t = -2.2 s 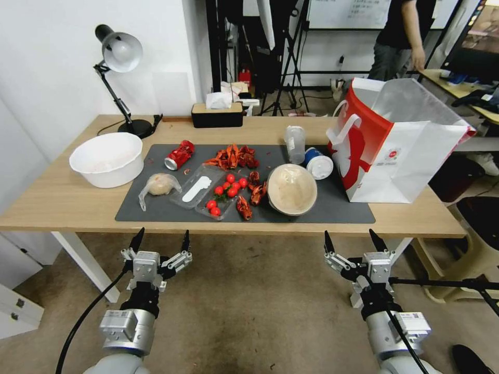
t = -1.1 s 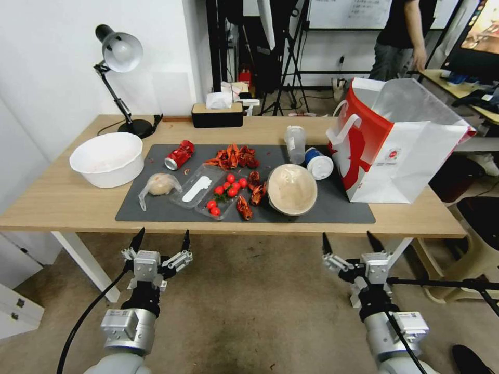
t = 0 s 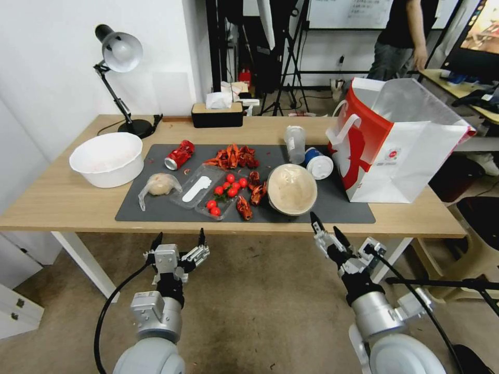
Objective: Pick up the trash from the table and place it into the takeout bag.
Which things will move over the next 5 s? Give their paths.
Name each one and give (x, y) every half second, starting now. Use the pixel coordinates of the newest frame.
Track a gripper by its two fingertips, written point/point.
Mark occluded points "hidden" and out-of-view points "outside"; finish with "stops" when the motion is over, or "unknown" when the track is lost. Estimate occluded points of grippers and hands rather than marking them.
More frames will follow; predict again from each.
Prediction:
beige paper bowl: (292, 190) (292, 190) (291, 190) (289, 188) (284, 181) (300, 157) (359, 105) hidden hidden hidden hidden
robot's left gripper: (165, 234)/(203, 229) (166, 231)/(205, 228) (165, 231)/(204, 228) (159, 232)/(198, 229) (159, 230)/(198, 228) (158, 232)/(198, 229) (156, 233)/(197, 230) (155, 234)/(196, 231) (151, 235)/(192, 231) (147, 233)/(188, 228) (146, 234)/(187, 229)
robot's right gripper: (338, 227)/(314, 214) (325, 219)/(314, 198) (307, 214)/(294, 191) (298, 211)/(288, 190) (295, 205)/(292, 198) (317, 176)/(316, 176) (387, 127)/(387, 127) (428, 89)/(428, 89) (460, 85)/(435, 83) (464, 90)/(414, 87) (394, 156)/(354, 154)

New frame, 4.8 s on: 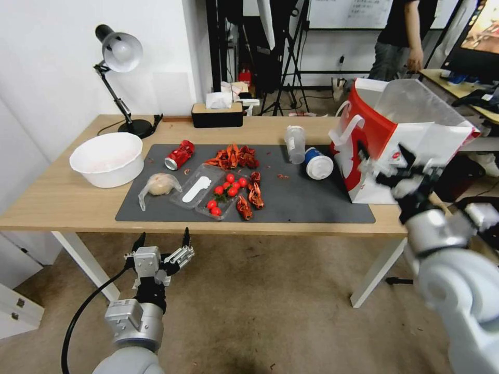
robot's right gripper: (418, 118)/(377, 113) (383, 191)/(341, 193) (372, 232)/(331, 233) (367, 226)/(327, 228) (340, 190)/(302, 193) (326, 168)/(292, 171) (321, 159)/(289, 164) (324, 158)/(292, 163) (328, 157)/(297, 162) (334, 155)/(303, 160) (334, 157)/(304, 161)

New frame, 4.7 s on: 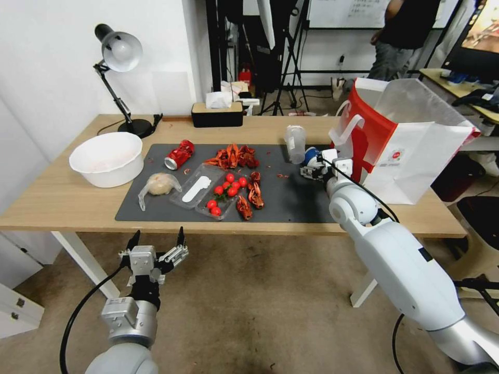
blue paper cup with white lid: (317, 163) (317, 163) (317, 163) (318, 160) (328, 157) (346, 148) (361, 127) (376, 106) (430, 65) hidden hidden
robot's right gripper: (334, 156)/(304, 160) (334, 158)/(304, 162) (334, 162)/(305, 164) (328, 162)/(306, 164) (337, 156)/(317, 157) (356, 160)/(332, 162) (357, 158)/(331, 164) (386, 119)/(354, 124) (462, 59)/(424, 60) (463, 81)/(415, 81) (450, 83)/(401, 83)

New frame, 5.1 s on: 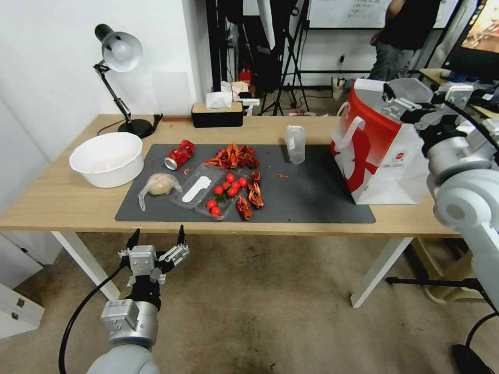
robot's right gripper: (440, 81)/(392, 80) (396, 131)/(355, 130) (387, 194)/(348, 191) (377, 224)/(339, 221) (371, 224)/(335, 221) (370, 221)/(333, 218) (348, 181)/(313, 182) (330, 157)/(298, 159) (323, 153)/(292, 155) (317, 145)/(289, 147) (316, 149)/(289, 151)

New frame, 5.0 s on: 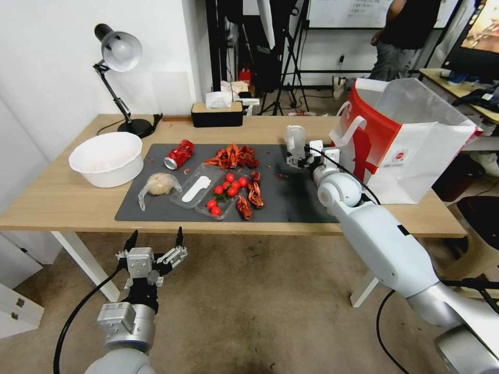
clear plastic cup: (296, 144) (296, 144) (296, 144) (297, 143) (298, 143) (300, 142) (304, 134) (315, 117) (349, 84) (385, 65) hidden
robot's right gripper: (316, 149)/(289, 151) (316, 148)/(289, 150) (316, 148)/(290, 150) (314, 149)/(288, 151) (312, 153)/(289, 155) (308, 153)/(295, 154) (313, 144)/(299, 146) (317, 136)/(301, 139) (337, 117)/(319, 122) (414, 67)/(388, 69) (439, 75)/(398, 76)

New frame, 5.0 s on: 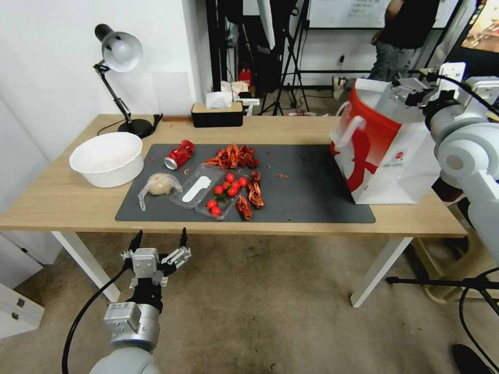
robot's left gripper: (143, 231)/(185, 229) (143, 232)/(185, 229) (142, 230)/(184, 228) (144, 230)/(186, 227) (144, 230)/(186, 228) (145, 230)/(187, 228) (146, 230)/(188, 227) (146, 229)/(187, 226) (120, 195)/(159, 194) (144, 175)/(175, 176) (152, 174)/(181, 178)
robot's right gripper: (439, 75)/(398, 76) (436, 78)/(389, 80) (416, 82)/(371, 81) (385, 127)/(343, 126) (380, 183)/(338, 179) (375, 227)/(334, 219) (368, 237)/(327, 231) (365, 238)/(324, 234) (361, 234)/(320, 233) (358, 234)/(317, 233) (357, 236)/(317, 235)

